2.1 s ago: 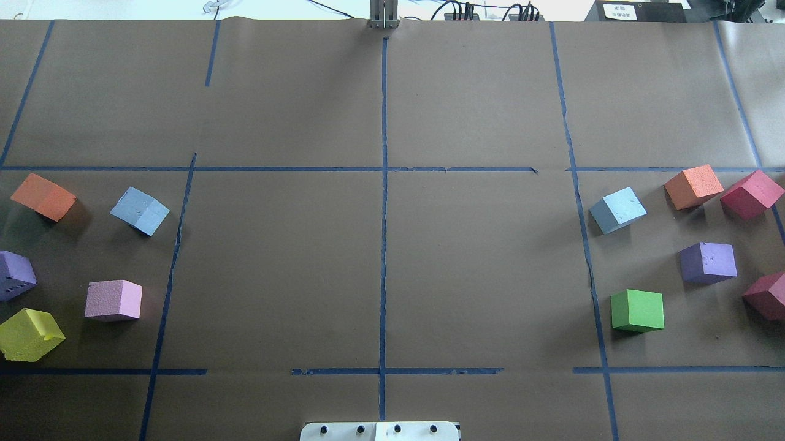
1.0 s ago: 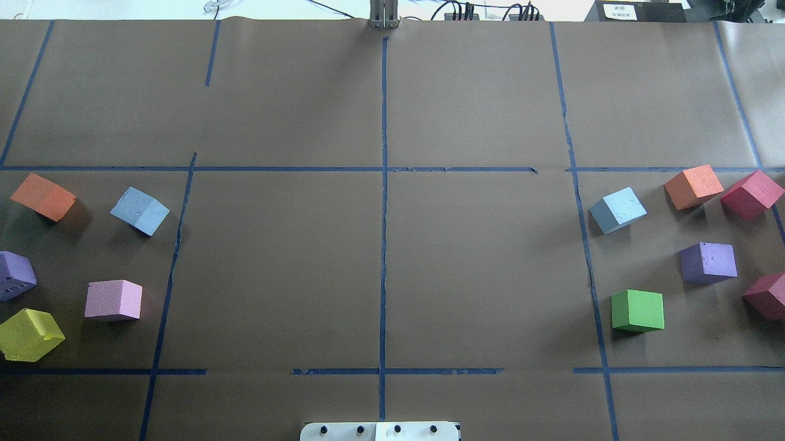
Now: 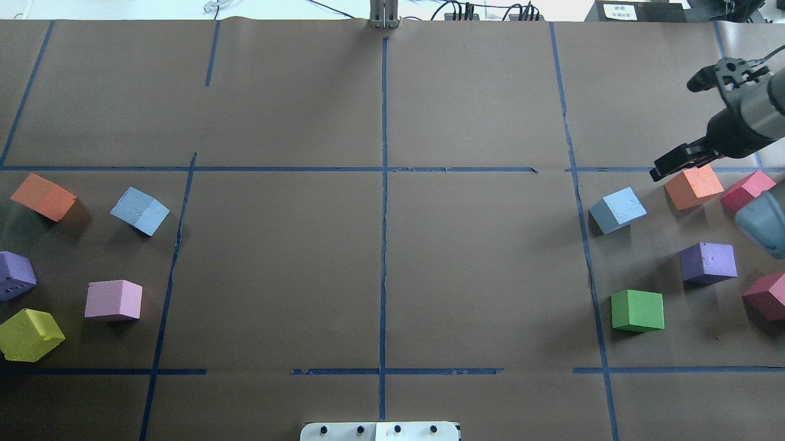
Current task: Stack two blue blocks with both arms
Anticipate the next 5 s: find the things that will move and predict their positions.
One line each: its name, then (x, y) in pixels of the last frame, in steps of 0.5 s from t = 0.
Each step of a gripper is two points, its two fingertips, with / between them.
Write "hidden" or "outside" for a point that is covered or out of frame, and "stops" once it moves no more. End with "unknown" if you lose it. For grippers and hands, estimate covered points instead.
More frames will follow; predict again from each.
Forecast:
light blue block: (618, 211) (618, 211) (618, 211) (618, 211) (530, 199) (434, 200) (389, 208) (381, 219) stops
robot's left gripper: outside outside outside outside outside outside outside outside outside outside outside/(31, 176)
robot's right gripper: (631, 180)/(672, 169) (600, 201)/(641, 190) (593, 220)/(632, 209) (597, 222)/(624, 215) (514, 205)/(543, 202) (398, 202)/(428, 206) (374, 210)/(403, 216) (368, 225)/(397, 230) (357, 227)/(399, 234) (360, 203)/(407, 212) (429, 155)/(481, 170)

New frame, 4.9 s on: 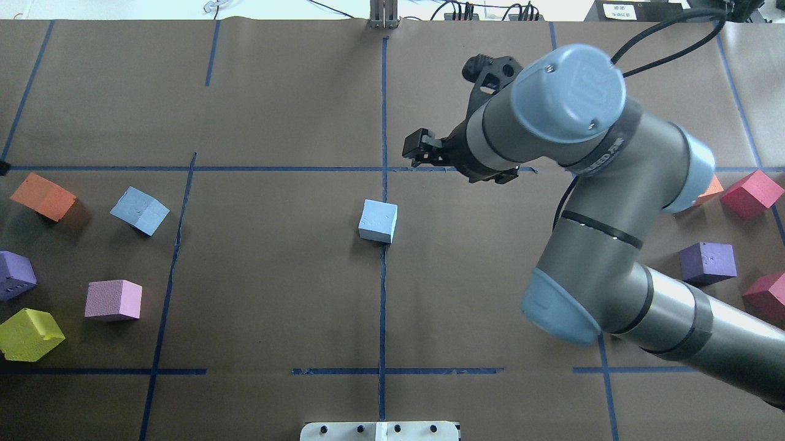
light blue block: (140, 211) (140, 211) (140, 211) (140, 211) (140, 211) (170, 202) (230, 183) (290, 165) (346, 182) (366, 197) (374, 206)
robot's left gripper: outside/(2, 171) (87, 172)/(117, 196) (109, 191)/(138, 216) (117, 204)/(146, 227) (121, 208)/(151, 231) (131, 214)/(157, 235) (201, 183)/(223, 192) (291, 173)/(315, 182) (336, 187)/(360, 196) (350, 199)/(376, 208) (361, 214)/(386, 223)
robot's right gripper: (418, 162)/(470, 176) (488, 140)/(541, 151) (500, 142)/(552, 150) (500, 143)/(552, 152) (499, 147)/(551, 155) (497, 150)/(549, 158) (499, 147)/(551, 155) (526, 133)/(578, 141) (547, 131)/(599, 137) (554, 133)/(606, 138) (556, 135)/(608, 140)

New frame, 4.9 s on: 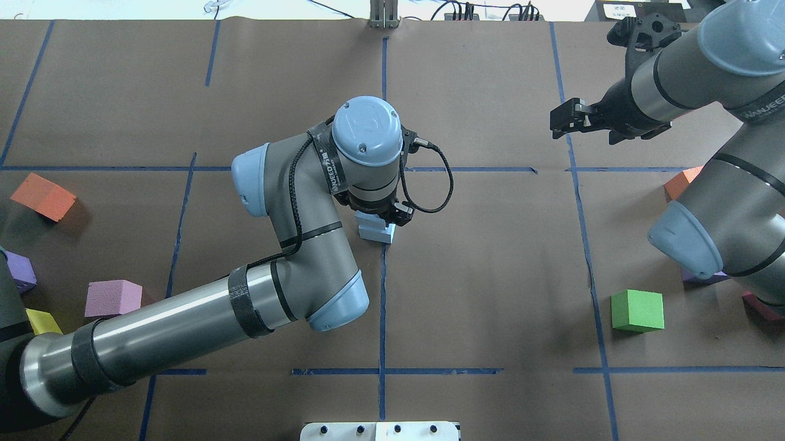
robot's left gripper: (360, 212)/(385, 222) (363, 216)/(387, 225) (365, 220)/(390, 229) (366, 223)/(391, 232) (364, 223)/(390, 232) (356, 216)/(400, 233) (350, 189)/(398, 205) (270, 140)/(324, 157) (81, 115)/(135, 137) outside outside
robot's right gripper: (556, 135)/(608, 139) (556, 135)/(608, 140) (556, 136)/(608, 141) (556, 136)/(608, 141) (556, 136)/(608, 141) (556, 136)/(608, 141) (556, 136)/(608, 141) (566, 132)/(618, 136) (650, 115)/(702, 116) (776, 124)/outside outside

